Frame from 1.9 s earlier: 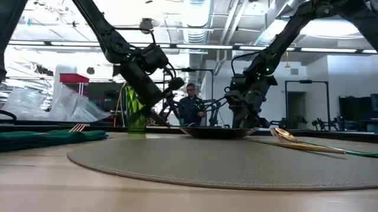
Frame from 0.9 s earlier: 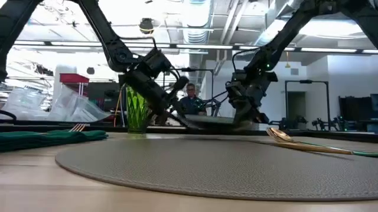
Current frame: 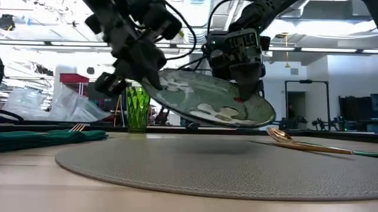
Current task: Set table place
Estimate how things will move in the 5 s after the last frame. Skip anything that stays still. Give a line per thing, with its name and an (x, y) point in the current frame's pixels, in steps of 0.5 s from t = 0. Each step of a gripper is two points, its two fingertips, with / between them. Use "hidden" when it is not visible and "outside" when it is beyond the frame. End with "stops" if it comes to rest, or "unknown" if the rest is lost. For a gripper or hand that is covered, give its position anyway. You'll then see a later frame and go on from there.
green floral plate: (208, 98) (200, 105) (204, 120) (203, 126) (200, 134) (196, 138) (195, 138) (194, 138) (191, 138) (188, 138) (187, 138)
left gripper: (153, 94)/(161, 90) (136, 102)/(144, 97) (135, 119)/(144, 114) (134, 125)/(144, 119) (127, 137)/(138, 126) (123, 143)/(135, 131) (132, 141)/(143, 131) (139, 138)/(150, 129) (142, 136)/(153, 127) (146, 134)/(155, 125) (150, 132)/(159, 124)
right gripper: (243, 101)/(246, 104) (239, 103)/(243, 107) (241, 112)/(244, 115) (240, 114)/(246, 120) (238, 122)/(246, 127) (234, 125)/(246, 125) (231, 124)/(244, 121) (230, 124)/(242, 121) (229, 126)/(240, 121) stops

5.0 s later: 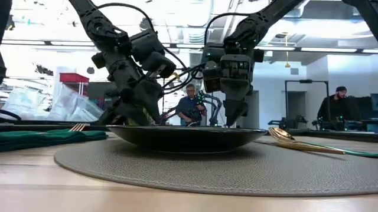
green floral plate: (187, 138) (210, 141) (210, 141) (210, 141) (210, 141) (210, 141) (196, 139) (178, 138) (163, 136) stops
round grey placemat: (224, 165) (226, 174) (226, 174) (226, 174) (226, 174) (226, 174) (219, 167) (202, 160) (180, 155) (175, 154) (175, 154)
gold spoon with green handle: (318, 144) (328, 145) (328, 145) (328, 145) (328, 145) (328, 145) (318, 146) (298, 144) (278, 141) (273, 141) (273, 141)
gold knife: (301, 147) (323, 148) (323, 148) (323, 148) (323, 148) (323, 148) (306, 148) (278, 146) (253, 144) (249, 144) (249, 144)
left gripper: (150, 132)/(159, 124) (150, 129)/(162, 112) (142, 132)/(149, 127) (144, 128)/(149, 125) (146, 125)/(149, 123) (137, 138)/(141, 137) (132, 140)/(136, 139) (126, 139)/(129, 139) (123, 139)/(126, 138) (124, 123)/(128, 122) (125, 104)/(130, 102)
right gripper: (228, 127)/(238, 122) (228, 127)/(238, 122) (226, 130)/(230, 128) (225, 130)/(228, 129) (224, 130)/(227, 129) (225, 131)/(228, 130) (227, 131)/(230, 130) (229, 131)/(232, 130) (228, 130)/(231, 130) (218, 110)/(222, 111) (206, 85)/(210, 88)

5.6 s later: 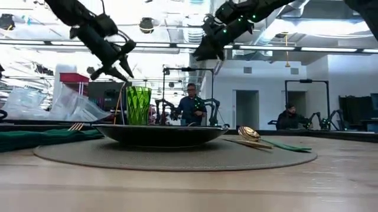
green drinking glass: (138, 110) (138, 110) (138, 110) (153, 110) (169, 110) (176, 110) (184, 110) (195, 110) (198, 110) stops
left gripper: (127, 81)/(133, 78) (124, 94)/(130, 91) (121, 107)/(126, 105) (137, 110)/(142, 107) (152, 112)/(157, 109) (162, 112)/(167, 108) (172, 113)/(176, 110) (180, 121)/(184, 117) (174, 110)/(178, 107) (161, 78)/(164, 76) (154, 76)/(156, 75)
right gripper: (192, 55)/(196, 61) (196, 62)/(201, 66) (201, 69)/(205, 71) (206, 71)/(210, 73) (211, 73)/(214, 75) (218, 65)/(221, 67) (224, 59)/(227, 61) (225, 63)/(227, 64) (220, 79)/(223, 81) (207, 81)/(212, 84) (204, 89)/(211, 93)

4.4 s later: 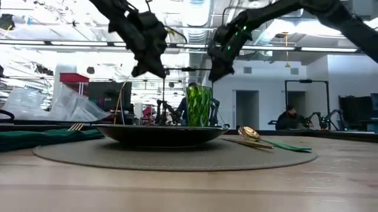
green drinking glass: (198, 110) (198, 110) (204, 107) (222, 105) (237, 103) (243, 103) (246, 105) stops
left gripper: (163, 78)/(166, 77) (154, 76)/(157, 74) (152, 78)/(154, 76) (151, 78)/(153, 77) (148, 79)/(151, 77) (154, 79)/(156, 77) (159, 77)/(162, 74) (155, 71)/(158, 68) (156, 66)/(158, 63) (140, 39)/(142, 35) (109, 44)/(111, 41)
right gripper: (209, 79)/(213, 82) (203, 88)/(210, 92) (208, 92)/(214, 95) (226, 90)/(230, 90) (238, 88)/(242, 88) (243, 92)/(247, 90) (247, 95)/(250, 93) (247, 96)/(250, 94) (245, 96)/(254, 91) (260, 56)/(274, 53) (279, 32)/(276, 38)

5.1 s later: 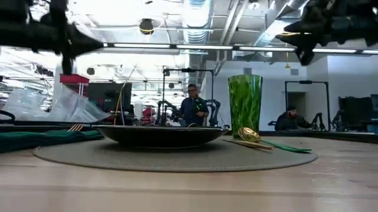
left gripper: (102, 47)/(105, 45) (104, 56)/(106, 53) (106, 65)/(107, 62) (107, 68)/(108, 65) stops
right gripper: (283, 29)/(275, 37) (283, 48)/(278, 55) (282, 66)/(281, 74) (283, 84)/(284, 90) (285, 95)/(286, 99) stops

